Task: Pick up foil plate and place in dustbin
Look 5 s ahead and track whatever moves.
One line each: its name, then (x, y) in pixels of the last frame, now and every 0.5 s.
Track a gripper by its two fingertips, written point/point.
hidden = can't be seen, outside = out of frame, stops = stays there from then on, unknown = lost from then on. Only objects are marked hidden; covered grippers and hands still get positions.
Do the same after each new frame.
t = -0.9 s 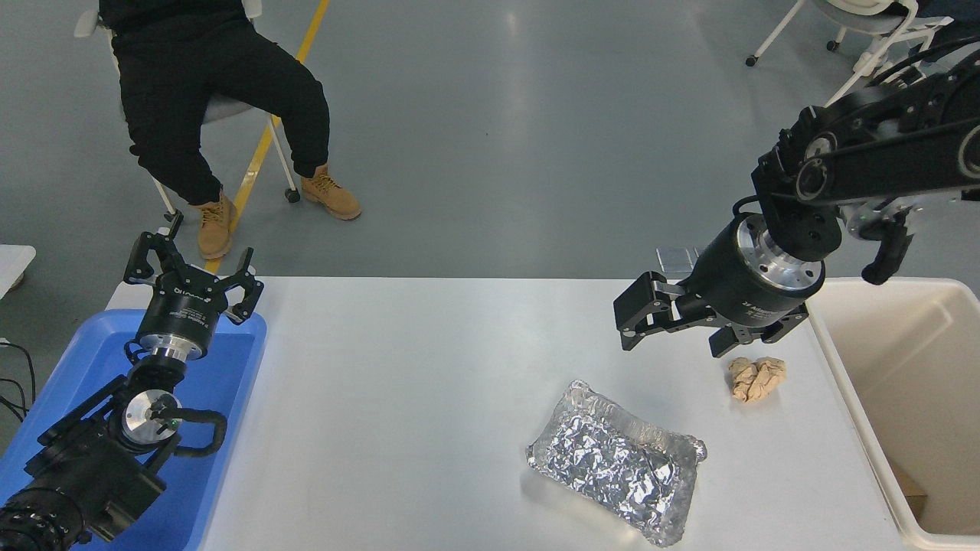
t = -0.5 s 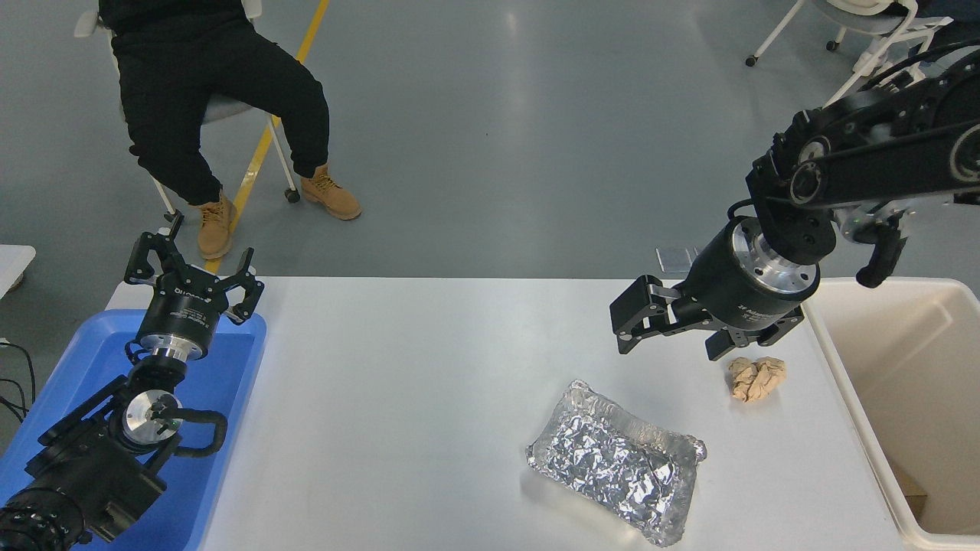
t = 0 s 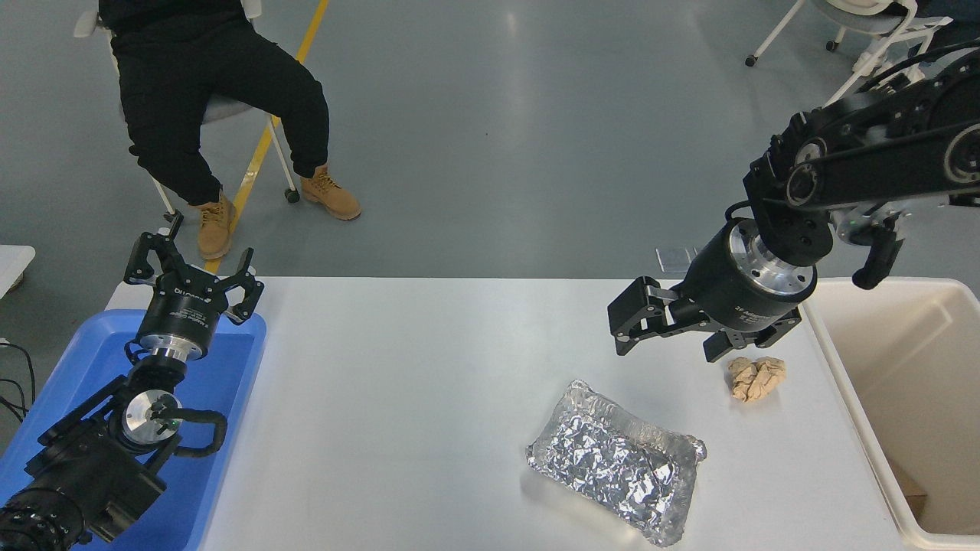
crumpled foil plate: (617, 462) (617, 462) (617, 462) (617, 462) (617, 462) (617, 462) (617, 462) (617, 462) (631, 466) (635, 401) (644, 290)
robot's right gripper: (623, 345)/(705, 351) (620, 350)/(700, 356) (606, 340)/(685, 348) (631, 352)/(709, 364) (684, 408)/(755, 430) (696, 467)/(764, 496) (679, 479)/(742, 512) (690, 496)/(699, 501) (697, 496)/(697, 496) (708, 433)/(708, 433) (717, 314)/(717, 314)

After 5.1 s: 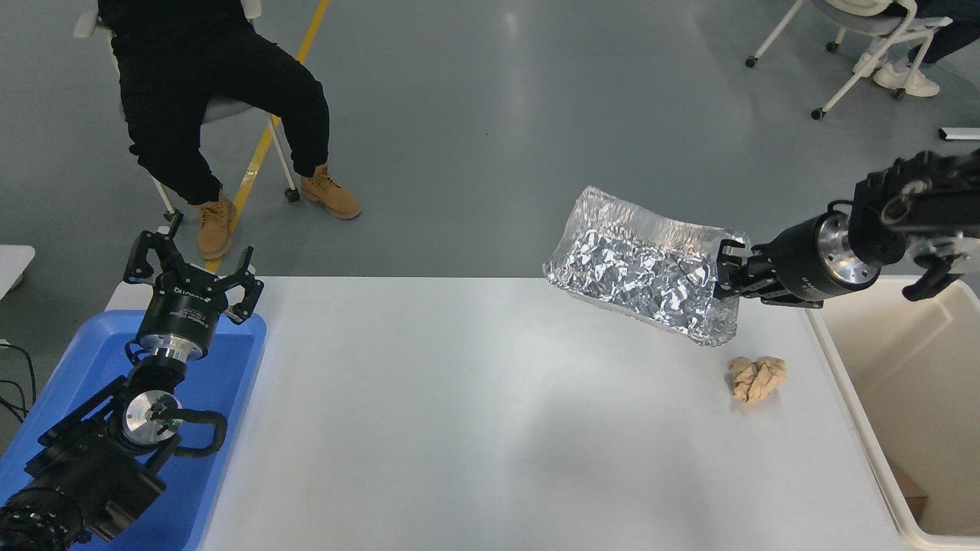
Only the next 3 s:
crumpled foil plate: (646, 266) (666, 191) (783, 157) (899, 199) (950, 291) (911, 408) hidden
robot's right gripper: (723, 288)/(723, 288) (745, 222)/(745, 222) (855, 191)/(855, 191) outside outside outside (950, 360)/(976, 422)

